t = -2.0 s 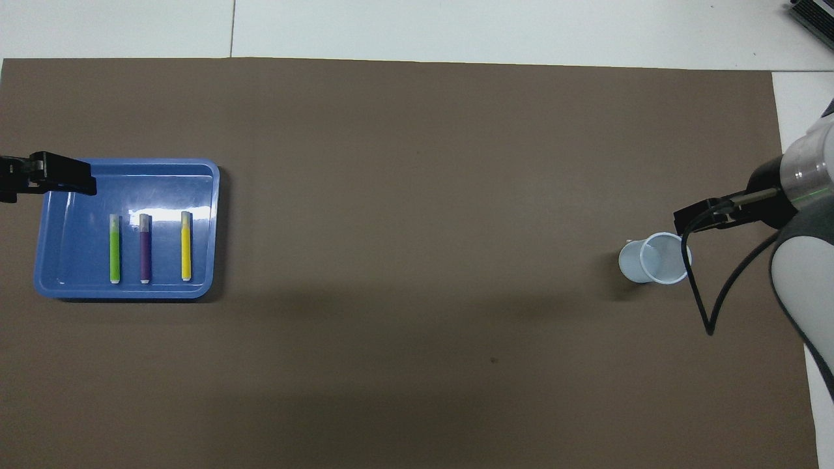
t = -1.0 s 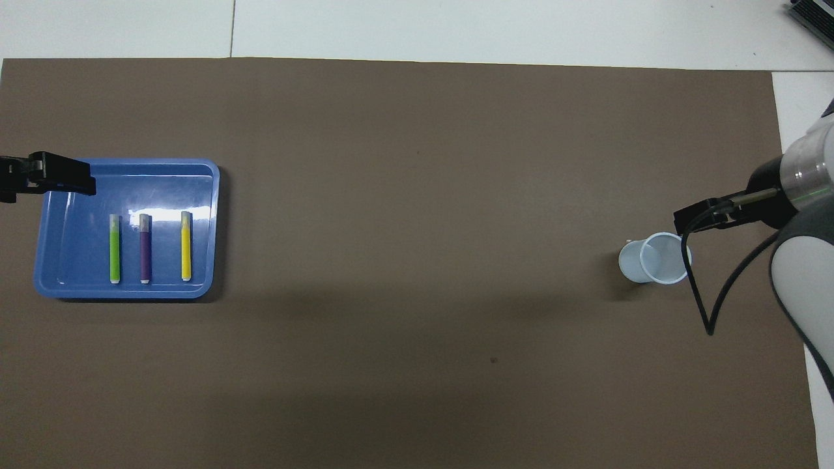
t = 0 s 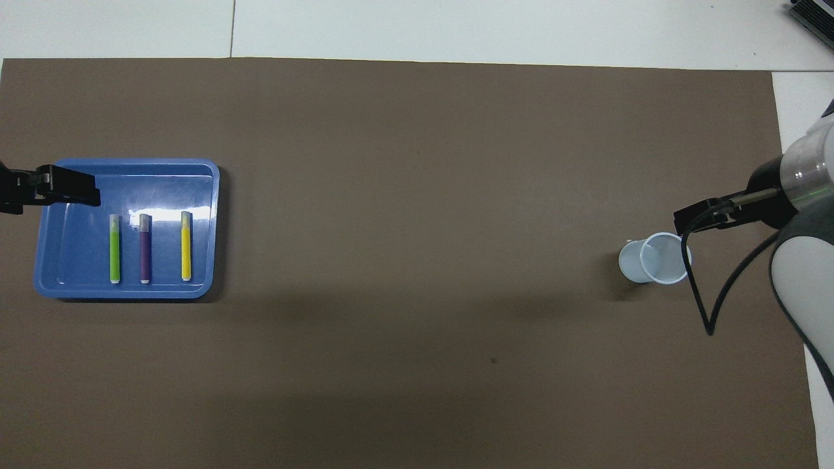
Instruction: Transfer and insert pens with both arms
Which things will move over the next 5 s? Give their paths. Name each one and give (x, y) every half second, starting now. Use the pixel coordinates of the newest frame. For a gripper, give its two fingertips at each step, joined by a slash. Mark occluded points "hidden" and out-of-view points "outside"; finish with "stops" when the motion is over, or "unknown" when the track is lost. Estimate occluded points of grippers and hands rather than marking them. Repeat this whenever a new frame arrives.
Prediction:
robot's left gripper: (92, 197)/(18, 204) (108, 216)/(40, 224) (124, 228)/(61, 236) (143, 231)/(84, 239) (156, 227)/(103, 235) (162, 222)/(111, 231) (177, 220)/(129, 227) (190, 221)/(147, 227) (198, 221)/(161, 226) (185, 221)/(175, 222) (184, 224)/(176, 225)

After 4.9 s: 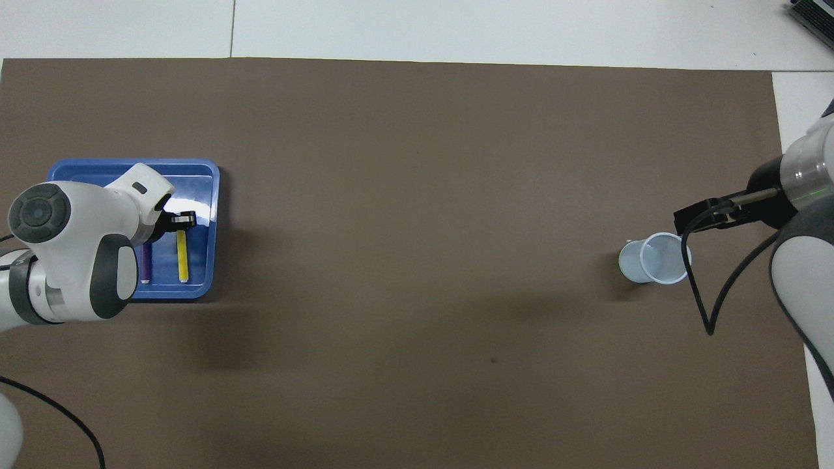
yellow pen: (181, 248) (176, 250) (165, 238) (165, 225) (176, 216) (196, 223) (220, 229) (241, 231) (258, 231) (271, 240) (274, 241)
robot's left gripper: (185, 222)/(176, 223) (181, 229)/(173, 230) (169, 219)/(160, 220) (159, 199)/(151, 205) (164, 194)/(158, 202) (175, 207)/(171, 217) (216, 216)/(212, 228) (227, 225)/(226, 238) (237, 228)/(237, 241) (255, 236)/(256, 249) (255, 239)/(256, 252)
robot's right gripper: (752, 213)/(684, 226) (752, 213)/(684, 226) (752, 213)/(684, 226) (752, 213)/(684, 226) (752, 213)/(684, 226) (752, 216)/(684, 229) (656, 243)/(598, 254) (496, 266)/(439, 252) (390, 281)/(336, 243) (335, 282)/(279, 244) (327, 261)/(273, 220)

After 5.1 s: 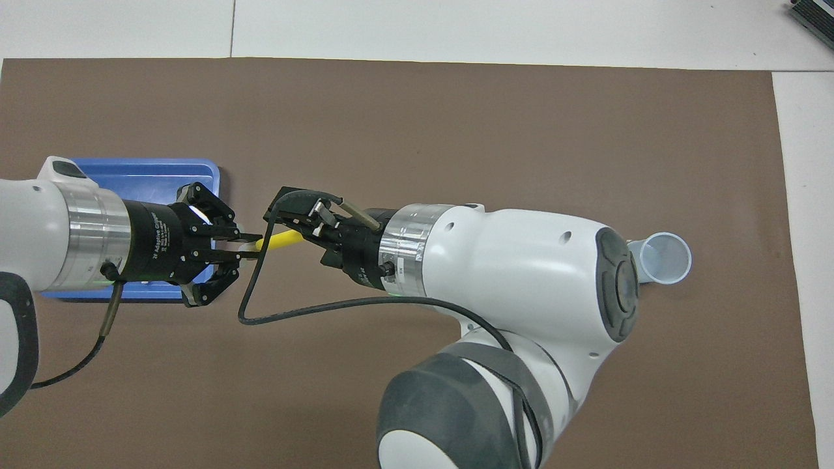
yellow pen: (275, 241) (276, 242) (276, 242) (274, 244) (284, 248) (335, 260) (473, 271) hidden hidden hidden (654, 254)
robot's left gripper: (255, 239)/(256, 252) (255, 239)/(256, 252) (254, 240)/(256, 253) (253, 241)/(254, 254) (252, 241)/(254, 254) (247, 224)/(251, 275) (251, 239)/(247, 283) (208, 266)/(189, 300) (148, 288)/(121, 305) (89, 297)/(55, 304) (75, 281)/(42, 284)
robot's right gripper: (324, 254)/(272, 213) (311, 240)/(274, 210) (297, 247)/(263, 222) (286, 240)/(272, 230) (285, 241)/(274, 233) (321, 258)/(309, 254) (484, 262)/(473, 265) (631, 221)/(624, 230) (670, 226)/(664, 235) (673, 239)/(667, 247) (685, 232)/(668, 258)

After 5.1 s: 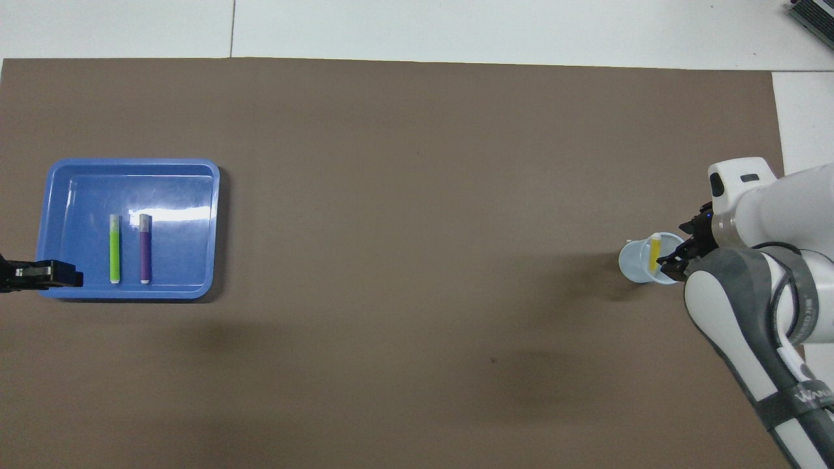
purple pen: (146, 249) (146, 249) (146, 249) (146, 249) (146, 249) (145, 249) (139, 250) (134, 251) (133, 241) (148, 235) (172, 236)
robot's left gripper: (75, 278)/(42, 282) (95, 264)/(66, 267) (113, 249)/(84, 252) (126, 243)/(95, 245) (141, 238)/(112, 240) (150, 236)/(124, 238) (143, 238)/(135, 238) (138, 238)/(129, 239) (135, 230)/(126, 233) (148, 222)/(141, 228) (168, 222)/(163, 232)
robot's right gripper: (687, 230)/(667, 261) (659, 226)/(628, 270) (590, 251)/(541, 284) (515, 282)/(457, 279) (448, 294)/(391, 274) (430, 299)/(375, 277) stops

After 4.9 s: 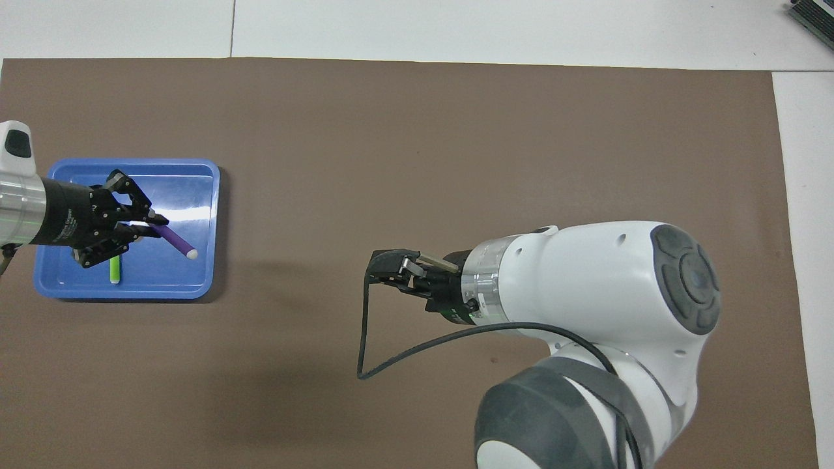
purple pen: (165, 233) (210, 249) (239, 275) (263, 282) (280, 288) (287, 290) (286, 289) (285, 289) (321, 298) (450, 310) (598, 301)
robot's left gripper: (163, 220)/(158, 229) (208, 240)/(206, 251) (239, 266)/(239, 278) (279, 280)/(280, 292) (277, 281)/(278, 293) (277, 281)/(278, 293) (275, 280)/(276, 292) (275, 279)/(276, 295) (264, 256)/(269, 325) (224, 271)/(213, 337) (179, 311)/(146, 363)
robot's right gripper: (427, 302)/(373, 275) (421, 303)/(368, 274) (374, 293)/(324, 257) (310, 317)/(256, 283) (322, 299)/(271, 268) (314, 293)/(278, 273) (301, 286)/(290, 281) (300, 286)/(290, 281) (334, 292)/(324, 288) (464, 298)/(454, 299) (605, 284)/(598, 292)

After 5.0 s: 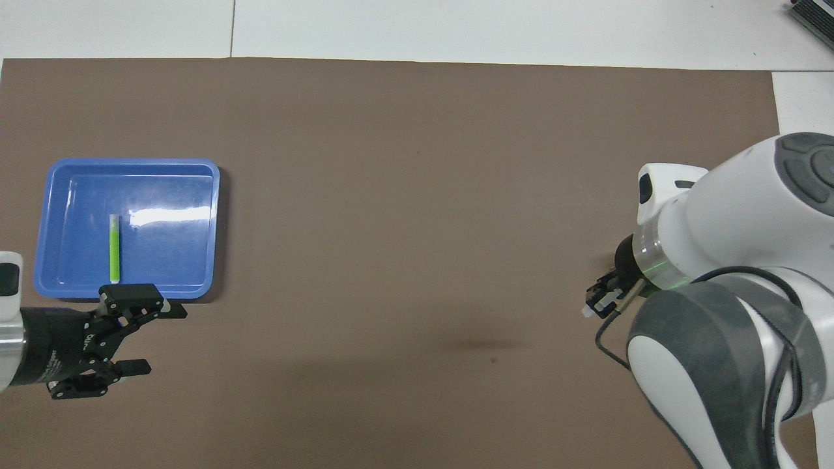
purple pen: (598, 301) hidden hidden hidden hidden (662, 267) hidden hidden hidden hidden hidden
robot's left gripper: (179, 310)/(147, 363) (112, 340)/(61, 366) (84, 337)/(26, 345) (95, 312)/(40, 311) (114, 286)/(64, 284) (119, 274)/(67, 263) (123, 272)/(73, 264) (118, 263)/(70, 264) (132, 250)/(87, 252) (126, 248)/(105, 249) (122, 247)/(114, 247)
robot's right gripper: (605, 285)/(597, 292) (667, 227)/(664, 238) (687, 236)/(683, 246) (680, 252)/(675, 261) (692, 253)/(680, 275) (679, 248)/(656, 288) (638, 250)/(607, 290) (581, 267)/(537, 295) (532, 293)/(481, 299) (470, 299)/(417, 281) (449, 302)/(398, 277)

